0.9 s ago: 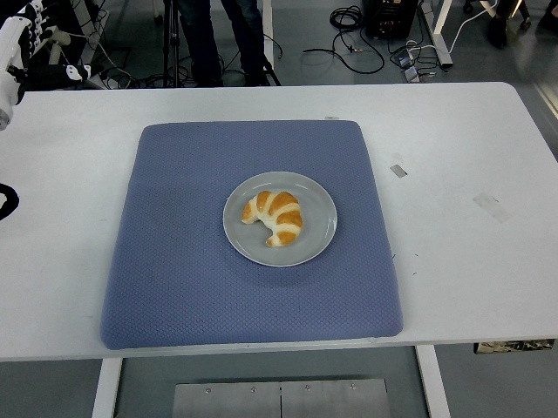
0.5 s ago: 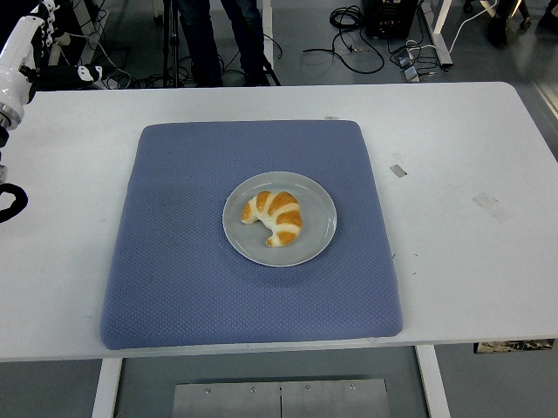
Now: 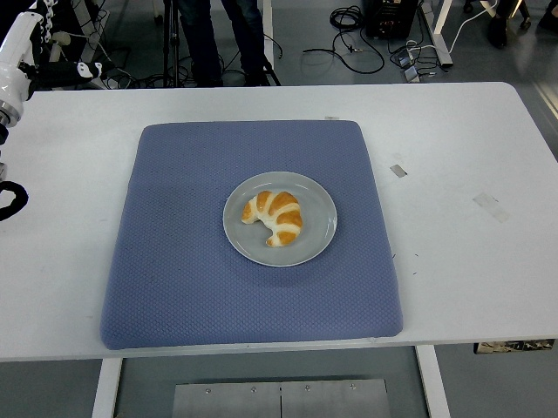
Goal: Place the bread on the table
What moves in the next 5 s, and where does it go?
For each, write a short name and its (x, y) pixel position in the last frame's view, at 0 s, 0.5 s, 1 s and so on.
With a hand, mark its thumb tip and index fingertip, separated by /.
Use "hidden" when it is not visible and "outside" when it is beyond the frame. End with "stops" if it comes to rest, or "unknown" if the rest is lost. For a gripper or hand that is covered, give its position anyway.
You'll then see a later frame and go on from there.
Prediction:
white and black robot hand: (112, 65)/(67, 0) (116, 69)/(71, 1) (115, 66)/(69, 0) (140, 75)/(100, 0) (177, 100)/(163, 12) (220, 149)/(243, 64) (235, 188)/(276, 118) (255, 208)/(301, 154) (260, 224)/(302, 179) (256, 227)/(294, 190) (264, 230)/(299, 198)

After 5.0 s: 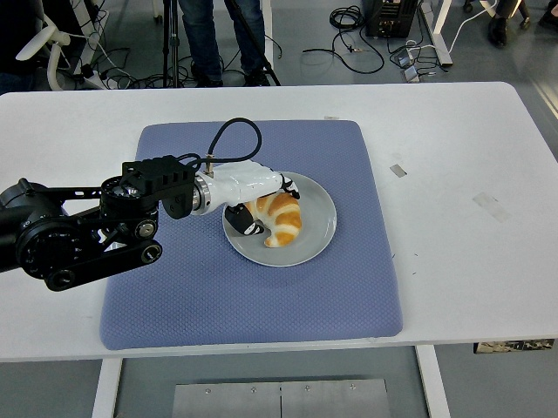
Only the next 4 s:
striped croissant: (274, 218) (273, 223) (255, 185) (190, 165) (162, 174) (162, 177) (167, 185) (167, 190) (167, 191)
white and black robot hand: (264, 230)/(299, 198) (268, 231)/(297, 206) (249, 193)/(277, 167) (186, 175)/(210, 147) (159, 183)/(182, 155) (159, 186)/(182, 158) (157, 193)/(183, 151) (153, 137)/(165, 83) (114, 82)/(110, 49)

